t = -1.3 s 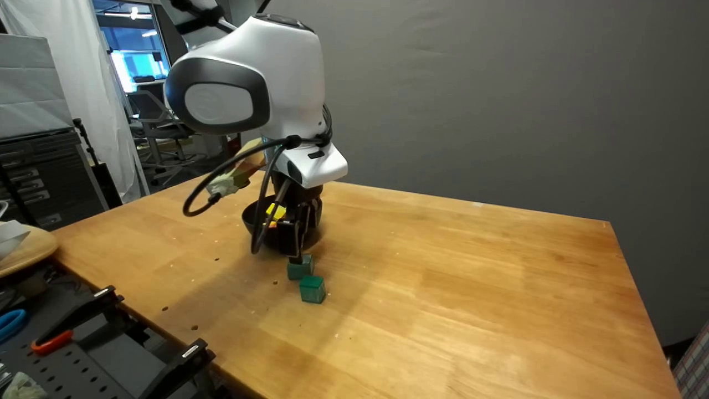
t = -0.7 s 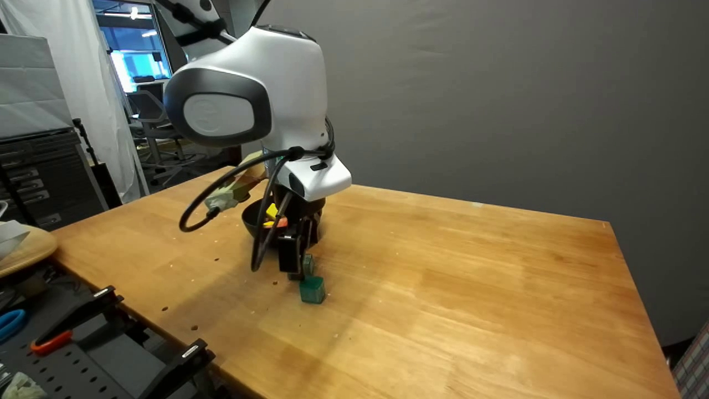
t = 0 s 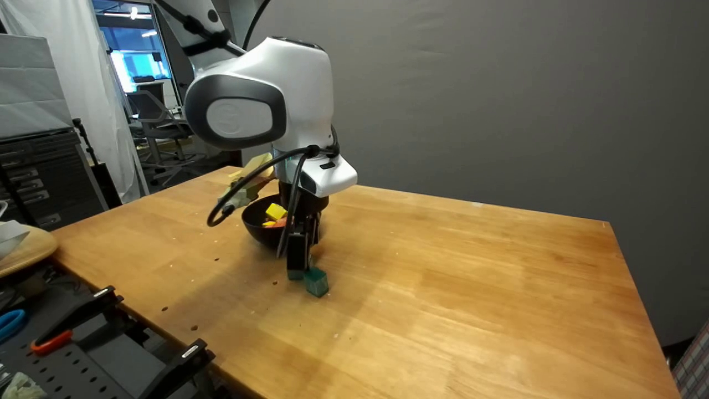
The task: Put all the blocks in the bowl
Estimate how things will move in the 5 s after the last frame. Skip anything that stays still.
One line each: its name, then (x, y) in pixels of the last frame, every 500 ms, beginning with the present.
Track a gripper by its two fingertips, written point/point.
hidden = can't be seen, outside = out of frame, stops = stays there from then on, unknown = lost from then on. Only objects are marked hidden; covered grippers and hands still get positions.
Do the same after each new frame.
dark green cube: (299, 268) (301, 267) (302, 267) (304, 266) (310, 243) (308, 193) (299, 209) (307, 209) (306, 208) (306, 208) hidden
gripper: (304, 277)/(312, 246) (297, 278)/(305, 249) (280, 281)/(293, 256) (298, 273)/(304, 260) (303, 257)/(308, 245) (305, 198)/(305, 188) (294, 198)/(291, 186) (294, 205)/(282, 185) (250, 196)/(222, 183) (263, 222)/(244, 198) (305, 261)/(293, 228)

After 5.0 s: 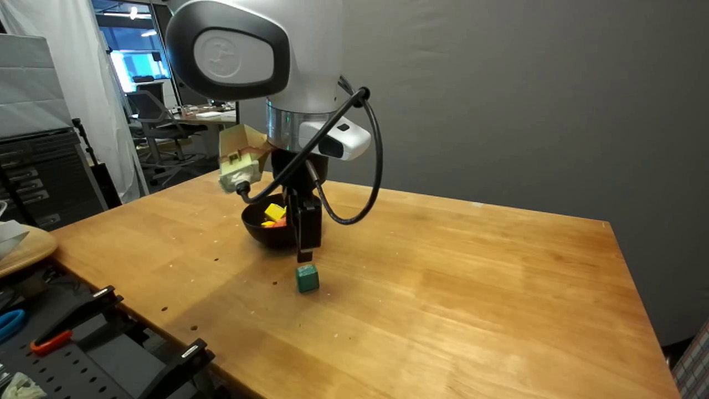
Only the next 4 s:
dark green cube: (308, 278) (308, 278) (308, 279) (305, 259) (291, 200) (266, 168) (260, 216) (259, 223) (259, 223)
gripper: (305, 261)/(293, 228) (306, 273)/(293, 239) (307, 289)/(298, 262) (303, 280)/(299, 270) (294, 205)/(286, 200) (270, 171)/(261, 168) (255, 198)/(233, 184) (196, 179)/(166, 153) (176, 195)/(142, 168)

